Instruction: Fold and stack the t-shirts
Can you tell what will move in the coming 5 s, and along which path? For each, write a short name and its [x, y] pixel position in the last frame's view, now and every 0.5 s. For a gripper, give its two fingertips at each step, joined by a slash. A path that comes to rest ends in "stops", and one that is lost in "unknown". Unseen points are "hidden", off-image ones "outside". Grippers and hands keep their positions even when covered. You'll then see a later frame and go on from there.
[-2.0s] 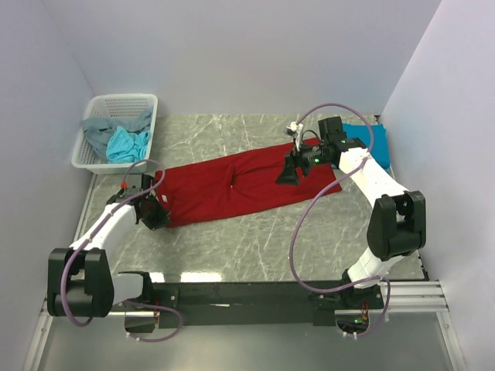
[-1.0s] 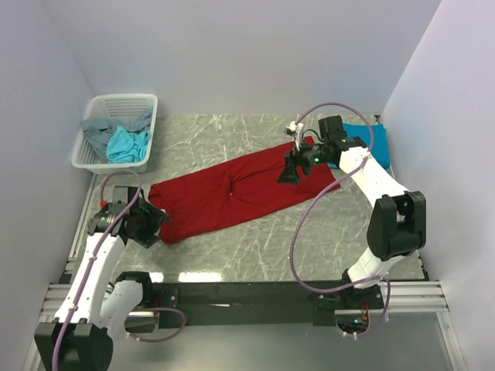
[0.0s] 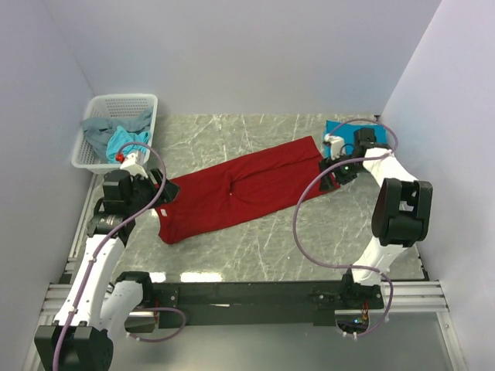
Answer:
red t-shirt: [244, 190] [244, 190] [244, 190] [244, 190] [240, 191] [224, 201] [224, 201] [224, 201] [225, 200] [233, 193] [254, 176]
robot's left gripper: [164, 191]/[179, 187] [144, 193]/[163, 182] [144, 202]/[162, 188] [143, 203]/[160, 189] [142, 200]/[159, 186] [133, 193]/[152, 179] [128, 187]/[147, 174] [136, 189]/[155, 177] [137, 189]/[156, 177] [137, 189]/[156, 177] [144, 189]/[162, 178]
robot's right gripper: [319, 190]/[333, 183] [252, 213]/[251, 189] [220, 242]/[215, 223] [212, 229]/[211, 223] [206, 228]/[206, 228] [174, 246]/[173, 232] [205, 183]/[213, 164] [221, 173]/[234, 165] [227, 177]/[228, 176] [244, 167]/[244, 167] [272, 152]/[278, 152]

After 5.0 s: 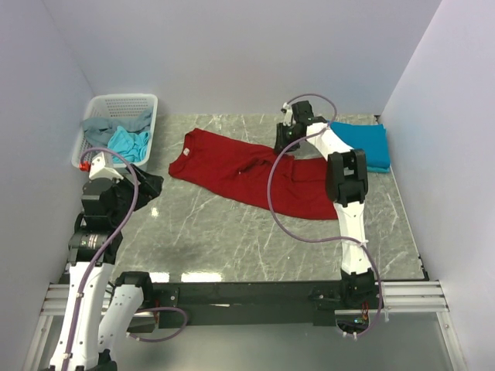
red t-shirt: [254, 176] [254, 176] [254, 176] [253, 176] [248, 181] [244, 200] [244, 200] [244, 200] [249, 205] [256, 213] [257, 213]
robot's left gripper: [143, 189]/[161, 177] [169, 192]/[181, 181] [179, 180]/[191, 174] [165, 177]/[179, 174] [163, 177]/[178, 174] [164, 178]/[180, 175] [178, 183]/[191, 179] [183, 187]/[193, 182] [184, 186]/[194, 180] [189, 174]/[198, 169] [192, 170]/[198, 167]
robot's right gripper: [274, 153]/[277, 153] [271, 150]/[286, 139] [306, 223]/[312, 206] [309, 218]/[311, 211] [279, 231]/[279, 231] [259, 264]/[256, 252] [302, 208]/[308, 199] [303, 213]/[308, 209] [316, 230]/[316, 230] [327, 248]/[331, 244] [323, 222]/[328, 218]

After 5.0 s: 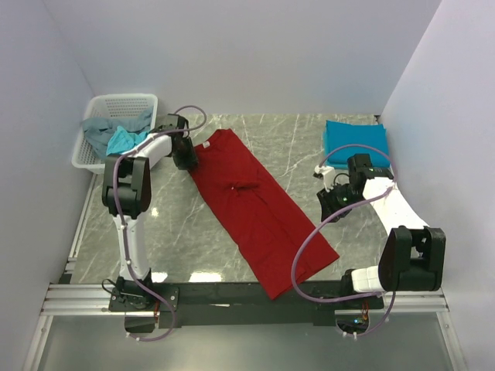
red t-shirt: [257, 213] [250, 202] [246, 200] stops
robot's left gripper: [192, 169]/[198, 167] [198, 148]/[203, 146] [185, 127]/[198, 123] [174, 156]/[190, 157] [172, 172]/[188, 173] stops
robot's right gripper: [322, 222]/[327, 218] [312, 203]/[316, 199] [278, 159]/[283, 156] [249, 151]/[256, 151] [250, 149]/[257, 150] [249, 152]/[255, 153] [246, 148]/[253, 148] [236, 143]/[243, 142] [257, 137]/[264, 138] [251, 146]/[257, 147] [247, 140]/[253, 141]

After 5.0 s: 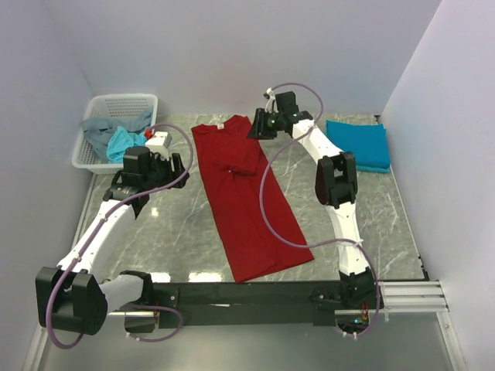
robot's right gripper: [246, 138]/[252, 139] [245, 130]/[251, 130] [258, 145]/[264, 147] [254, 147]/[259, 148] [251, 148]/[256, 149] [248, 148]/[253, 149] [249, 145]/[253, 146] [256, 143]/[256, 143] [261, 133]/[262, 133] [258, 132]/[264, 132] [259, 144]/[265, 145]

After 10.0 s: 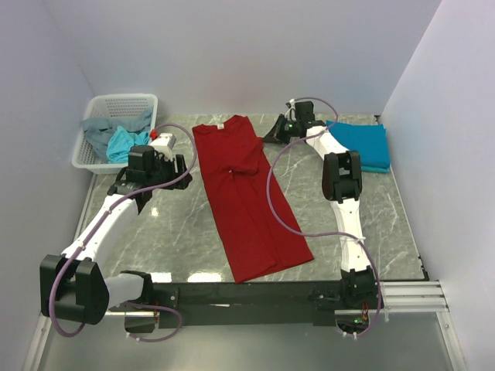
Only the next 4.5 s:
robot's left gripper: [176, 176]/[191, 177] [182, 175]/[196, 177] [236, 156]/[240, 156] [250, 158]/[254, 157] [253, 154]/[256, 153] [254, 154]/[257, 153] [245, 146]/[248, 145] [249, 148]/[252, 148] [241, 150]/[245, 149] [207, 129]/[212, 128]
robot's right gripper: [262, 141]/[262, 141] [258, 142]/[258, 142] [259, 140]/[259, 140] [259, 139]/[259, 139] [259, 140]/[259, 140] [259, 141]/[259, 141] [259, 140]/[259, 140] [256, 139]/[256, 139] [249, 142]/[249, 142] [238, 147]/[238, 147]

